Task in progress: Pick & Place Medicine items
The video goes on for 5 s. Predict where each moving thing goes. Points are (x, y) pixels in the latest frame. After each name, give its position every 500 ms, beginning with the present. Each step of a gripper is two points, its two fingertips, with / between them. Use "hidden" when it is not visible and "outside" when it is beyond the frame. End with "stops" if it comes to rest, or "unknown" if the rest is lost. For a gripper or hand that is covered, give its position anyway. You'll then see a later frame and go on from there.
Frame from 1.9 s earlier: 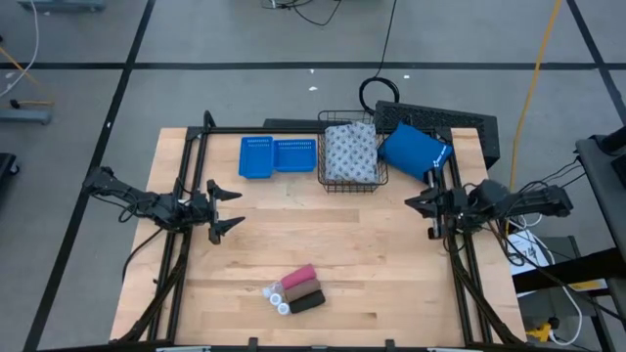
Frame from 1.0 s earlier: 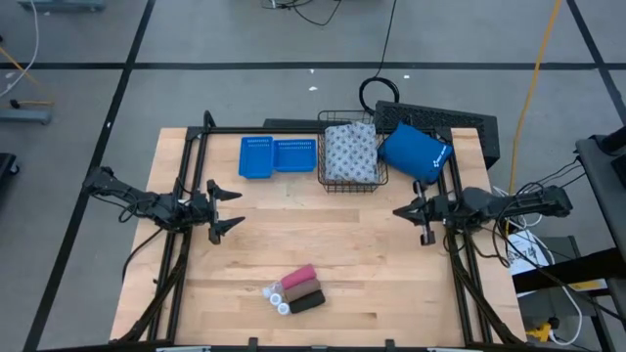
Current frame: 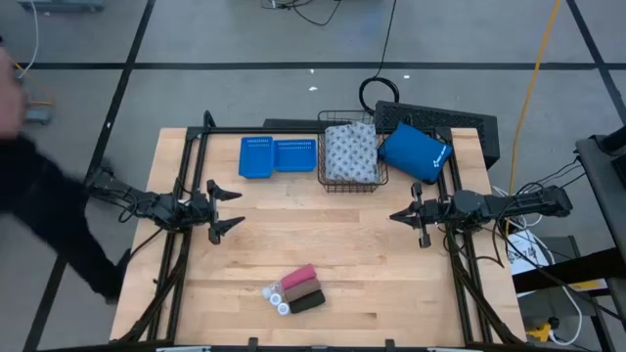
robot's left gripper: (243, 195)/(245, 218) (243, 195)/(245, 218) (240, 191)/(238, 209) (240, 188)/(240, 204) (253, 216)/(251, 235) (261, 264)/(259, 284) (268, 281)/(269, 304) (268, 276)/(271, 299) (264, 275)/(267, 294) (255, 278)/(257, 288) (214, 267)/(220, 275)

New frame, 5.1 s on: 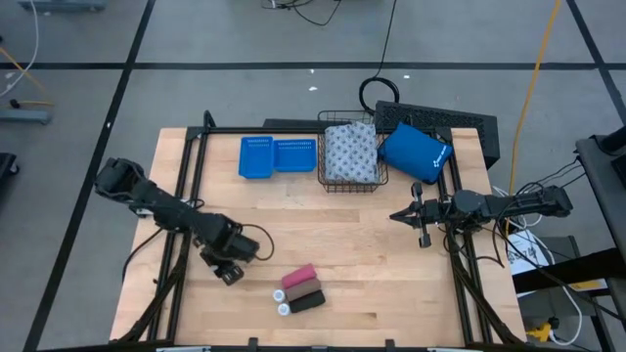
robot's left gripper: (209, 269)/(215, 276) (204, 269)/(211, 275) (202, 279)/(209, 286) (211, 280)/(218, 289) (215, 274)/(224, 285) (242, 249)/(248, 261) (248, 240)/(251, 253) (221, 258)/(226, 272) (199, 279)/(205, 292) (199, 280)/(206, 293) (213, 276)/(221, 288)

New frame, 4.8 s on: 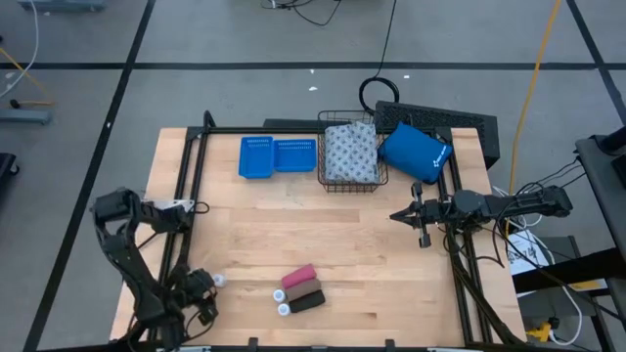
small clear bottle with white cap: (219, 280) (219, 280) (222, 282) (222, 283) (235, 272) (280, 250) (312, 227) (317, 222) (316, 226) stops
robot's left gripper: (208, 278)/(216, 290) (219, 272)/(227, 284) (218, 274)/(226, 285) (220, 275)/(228, 286) (234, 267)/(240, 274) (282, 239)/(286, 248) (324, 218)/(326, 227) (324, 219)/(324, 228) (321, 224)/(321, 234) stops
robot's right gripper: (389, 218)/(389, 218) (389, 218)/(389, 218) (389, 218)/(389, 218) (389, 218)/(389, 218) (389, 218)/(389, 218) (389, 218)/(389, 218) (389, 218)/(389, 218) (391, 217)/(391, 217) (405, 200)/(405, 200) (356, 209)/(356, 208) (318, 238)/(317, 220)

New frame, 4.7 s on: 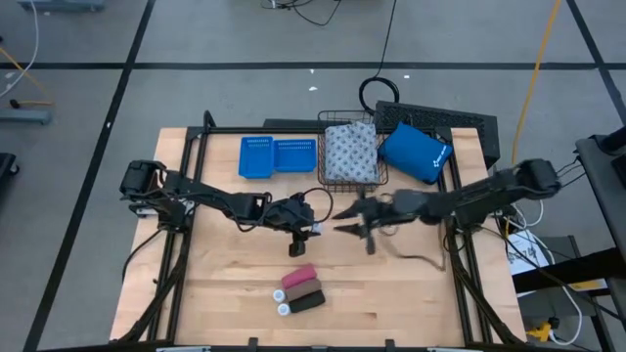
small clear bottle with white cap: (315, 227) (316, 226) (317, 226) (320, 217) (329, 210) (334, 207) (323, 211) (317, 213) stops
robot's left gripper: (320, 224)/(320, 233) (319, 224)/(320, 233) (320, 224)/(320, 233) (320, 223)/(320, 234) (328, 214)/(329, 233) (325, 200)/(327, 218) (324, 205)/(325, 224) (323, 210)/(324, 220) stops
robot's right gripper: (333, 226)/(332, 218) (314, 237)/(314, 218) (312, 230)/(312, 218) (312, 228)/(313, 220) (324, 210)/(325, 202) (335, 211)/(336, 202) (316, 217)/(317, 208) (314, 219)/(315, 210) (323, 216)/(324, 198) stops

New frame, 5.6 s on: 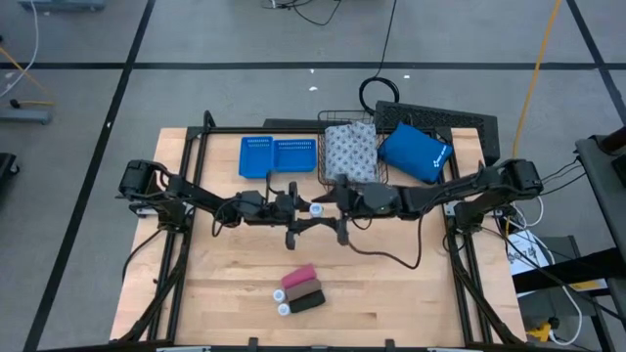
small clear bottle with white cap: (316, 210) (316, 210) (316, 210) (316, 211) (317, 207) (318, 209) (317, 220) (317, 225) (316, 225) (308, 212) (295, 176)
robot's left gripper: (325, 211)/(324, 221) (325, 211)/(324, 221) (325, 211)/(324, 221) (325, 213)/(324, 223) (324, 212)/(324, 223) (296, 210)/(298, 223) (310, 211)/(308, 229) (318, 208)/(316, 229) (320, 216)/(319, 229) (319, 212)/(318, 222) (296, 156)/(298, 166)
robot's right gripper: (311, 216)/(313, 201) (316, 214)/(317, 203) (316, 214)/(317, 202) (313, 218)/(313, 203) (312, 212)/(313, 204) (316, 214)/(316, 206) (314, 222)/(315, 215) (315, 229)/(315, 221) (315, 229)/(315, 222) (315, 230)/(315, 218) (331, 223)/(332, 202)

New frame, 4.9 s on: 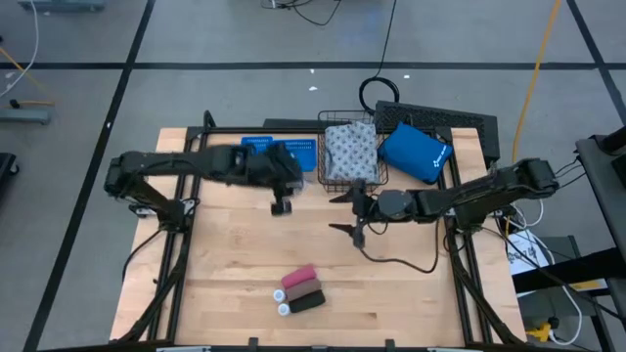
small clear bottle with white cap: (295, 185) (293, 142) hidden (296, 154) stops
robot's left gripper: (300, 172)/(301, 181) (293, 137)/(296, 144) (300, 147)/(302, 154) (299, 144)/(302, 150) (297, 146)/(301, 152) (298, 144)/(303, 152) (292, 116)/(298, 125) (295, 141)/(297, 152) (266, 234)/(263, 244) (272, 263)/(269, 272) (269, 281)/(267, 294)
robot's right gripper: (328, 225)/(330, 203) (331, 218)/(333, 198) (330, 211)/(333, 192) (330, 211)/(333, 192) (330, 211)/(333, 192) (330, 211)/(333, 192) (330, 211)/(333, 192) (331, 212)/(334, 194) (331, 213)/(334, 195) (333, 234)/(334, 214) (337, 247)/(336, 227)

